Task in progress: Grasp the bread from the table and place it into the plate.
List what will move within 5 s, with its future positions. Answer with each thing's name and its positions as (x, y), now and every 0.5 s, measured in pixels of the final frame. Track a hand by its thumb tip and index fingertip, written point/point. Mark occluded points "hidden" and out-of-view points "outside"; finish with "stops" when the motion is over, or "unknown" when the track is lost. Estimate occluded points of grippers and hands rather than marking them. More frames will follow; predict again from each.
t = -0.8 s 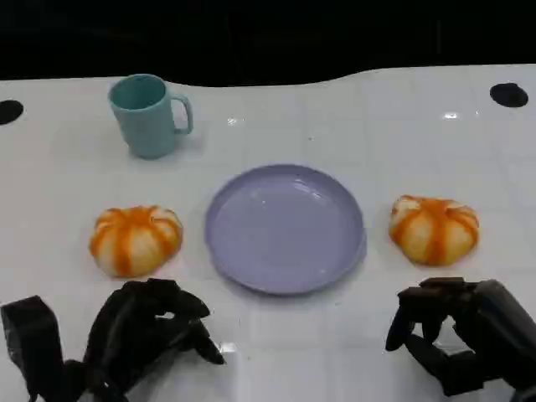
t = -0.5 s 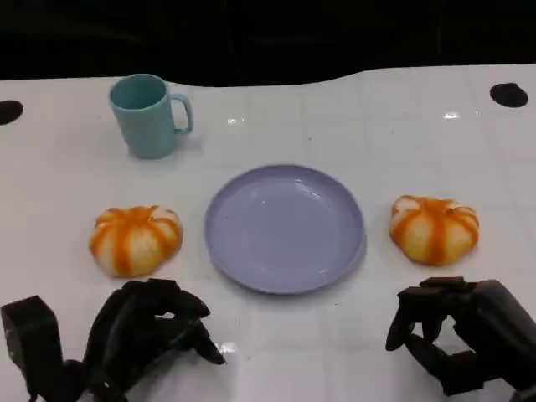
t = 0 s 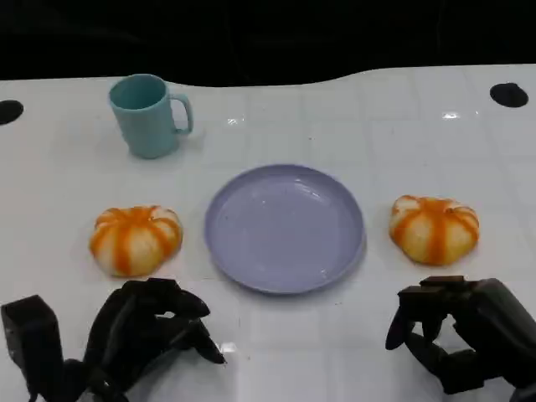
orange striped bread roll: (434, 230) (434, 230) (434, 230) (434, 230) (433, 229) (430, 227) (428, 225) (430, 226) (425, 215) (384, 195) (332, 193)
hand on the right: (405, 336)/(389, 348) (400, 324)/(384, 331) (414, 307)/(387, 280) (428, 290)/(391, 229) (433, 280)/(393, 206) (434, 274)/(395, 201) (430, 265)/(396, 202) (427, 260)/(399, 211) (418, 250)/(396, 202) (380, 236)/(356, 183) (333, 236)/(303, 184)

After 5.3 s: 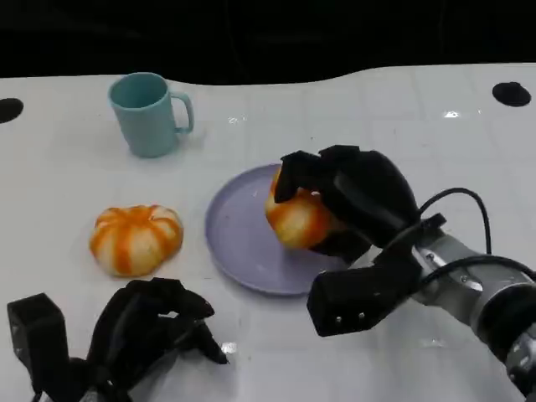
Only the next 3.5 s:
orange striped bread roll: (307, 208) (290, 223) (274, 239) (267, 245) stops
hand on the right: (311, 247)/(278, 200) (306, 248)/(274, 189) (302, 248)/(269, 178) (319, 262)/(287, 182) (355, 285)/(334, 227) (386, 311)/(382, 288) (391, 348)/(402, 332) (389, 367)/(399, 351)

